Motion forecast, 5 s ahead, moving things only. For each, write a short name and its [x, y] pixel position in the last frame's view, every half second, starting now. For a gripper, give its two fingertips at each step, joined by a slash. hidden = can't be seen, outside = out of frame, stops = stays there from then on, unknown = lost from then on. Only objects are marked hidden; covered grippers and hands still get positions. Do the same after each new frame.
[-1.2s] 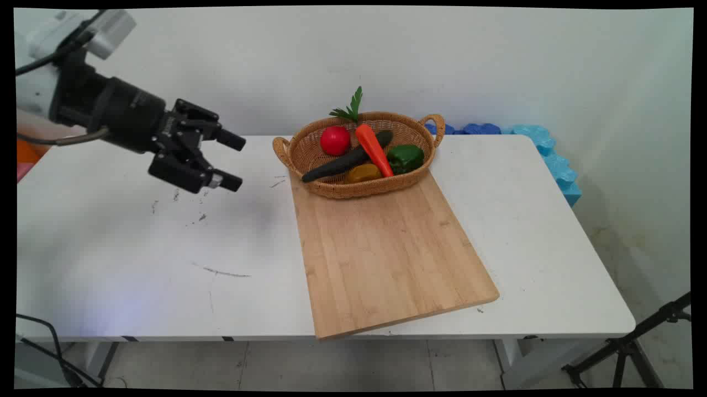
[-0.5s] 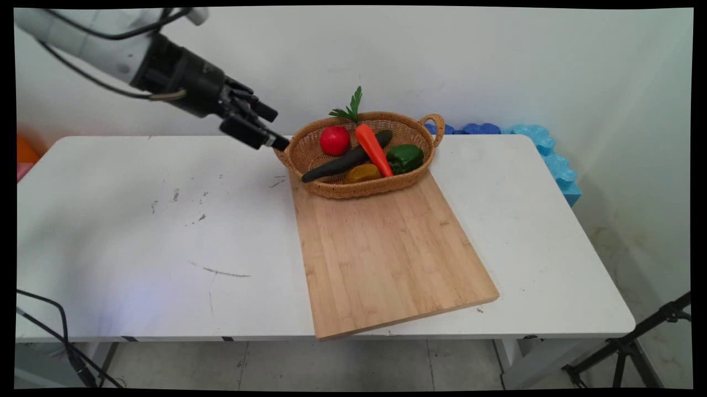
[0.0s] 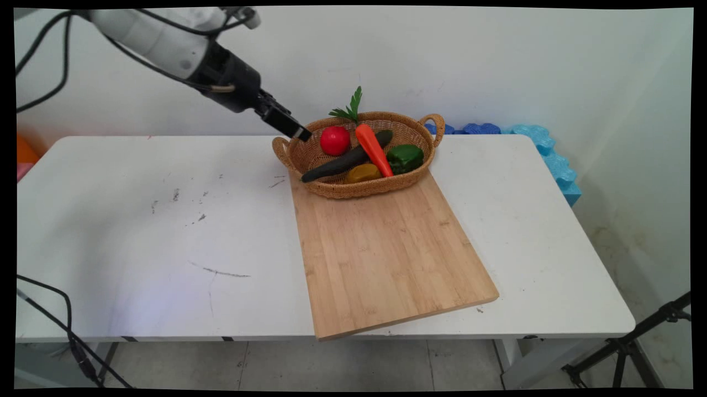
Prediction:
dark green cucumber: [349, 158] [349, 158] [349, 158] [349, 158] [349, 158] [349, 158] [349, 158] [348, 155] [344, 136] [338, 109] [338, 92]
black two-finger gripper: [308, 138]/[303, 130] [325, 141]/[319, 132] [342, 143]/[336, 135] [355, 152]/[346, 141] [361, 158]/[351, 145] [363, 161]/[352, 148] [361, 163]/[351, 151] [359, 159]/[351, 149] [351, 142]/[345, 131] [340, 117]/[335, 106] [335, 102]/[331, 90]

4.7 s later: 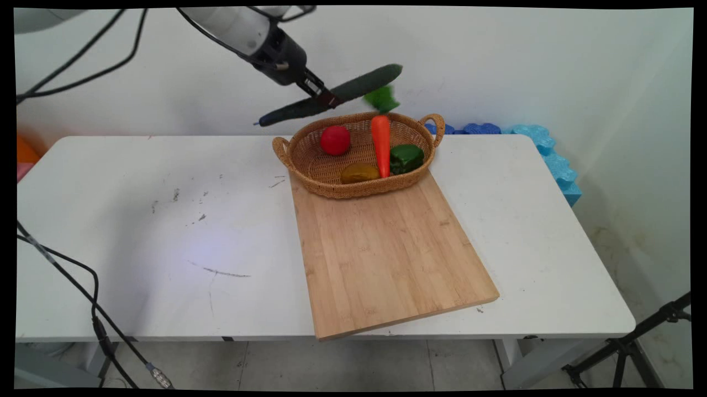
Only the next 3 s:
dark green cucumber: [335, 96] [339, 95] [339, 129] [339, 173] [349, 195] [360, 206] [365, 212]
orange carrot with green leaves: [381, 129] [368, 142] stops
black two-finger gripper: [335, 106]/[330, 94] [334, 106]/[331, 94] [328, 142]/[328, 129] [327, 187]/[329, 174] [341, 208]/[340, 194] [354, 217]/[351, 202] [359, 223]/[355, 207]

